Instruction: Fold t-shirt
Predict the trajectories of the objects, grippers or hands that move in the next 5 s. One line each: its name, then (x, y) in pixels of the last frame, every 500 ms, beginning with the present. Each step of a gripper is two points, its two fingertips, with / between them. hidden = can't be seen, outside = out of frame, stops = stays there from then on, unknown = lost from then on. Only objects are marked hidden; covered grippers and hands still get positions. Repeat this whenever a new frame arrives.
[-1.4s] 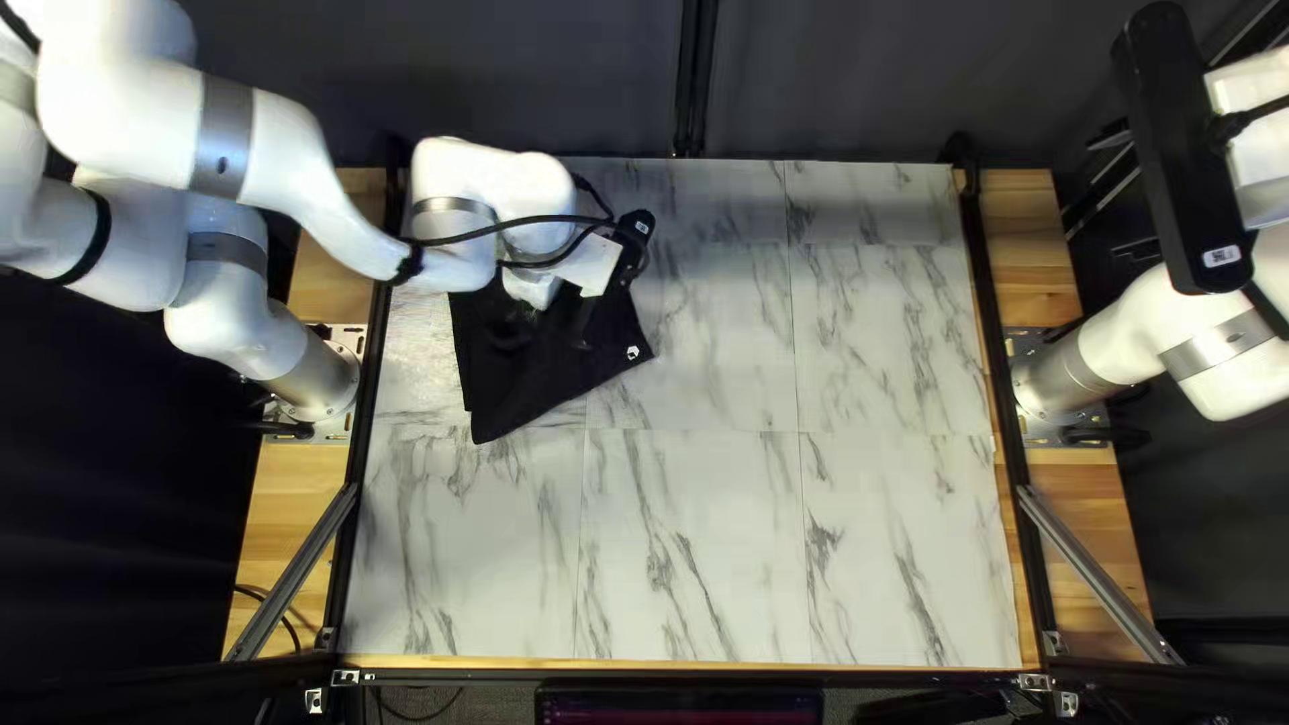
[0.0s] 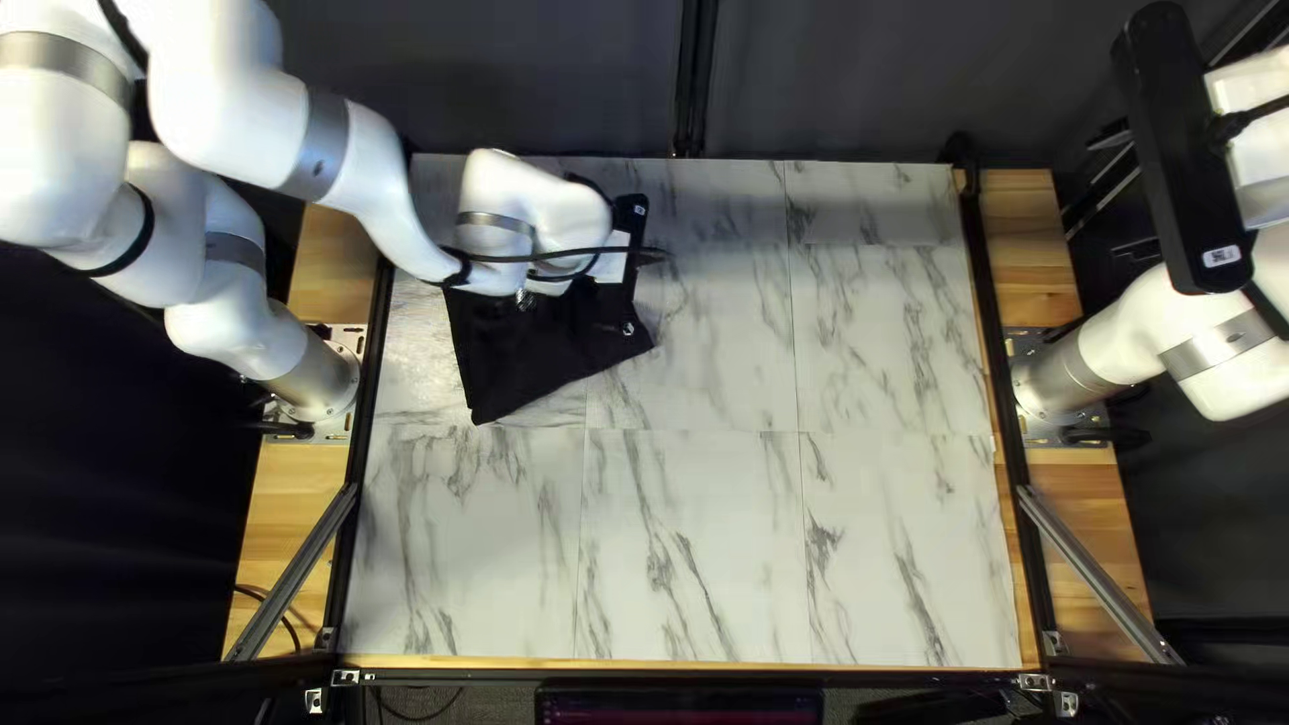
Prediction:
left gripper: (538, 328)/(602, 332) (513, 337)/(578, 342) (489, 346)/(553, 351) (473, 349)/(538, 356) (472, 345)/(537, 352) (484, 340)/(548, 347) (489, 329)/(563, 334) (495, 327)/(573, 320) (489, 333)/(561, 314) (492, 360)/(554, 340) (519, 384)/(565, 357)

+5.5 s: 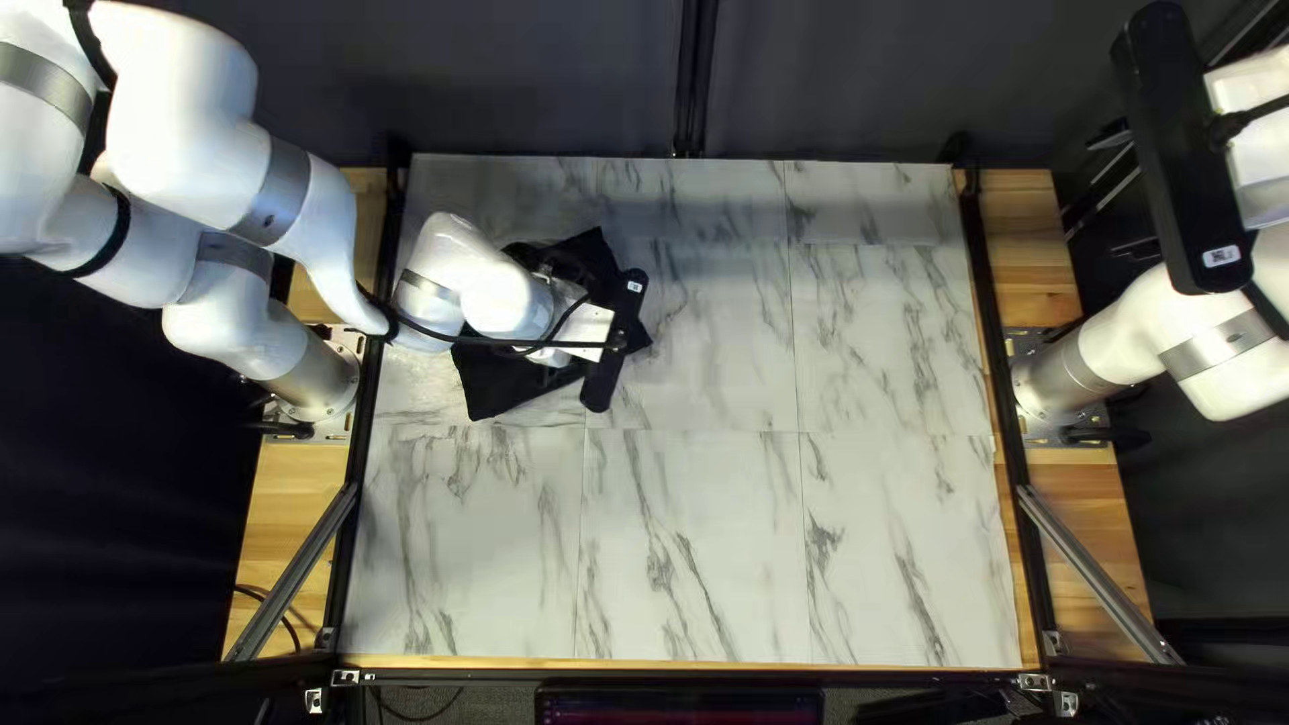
left gripper: (538, 379)/(562, 330) (528, 379)/(554, 328) (509, 392)/(537, 338) (504, 400)/(534, 348) (500, 397)/(532, 347) (496, 393)/(531, 345) (492, 389)/(530, 343) (493, 385)/(533, 337) (536, 369)/(580, 321) (531, 352)/(578, 308) (520, 339)/(569, 297)

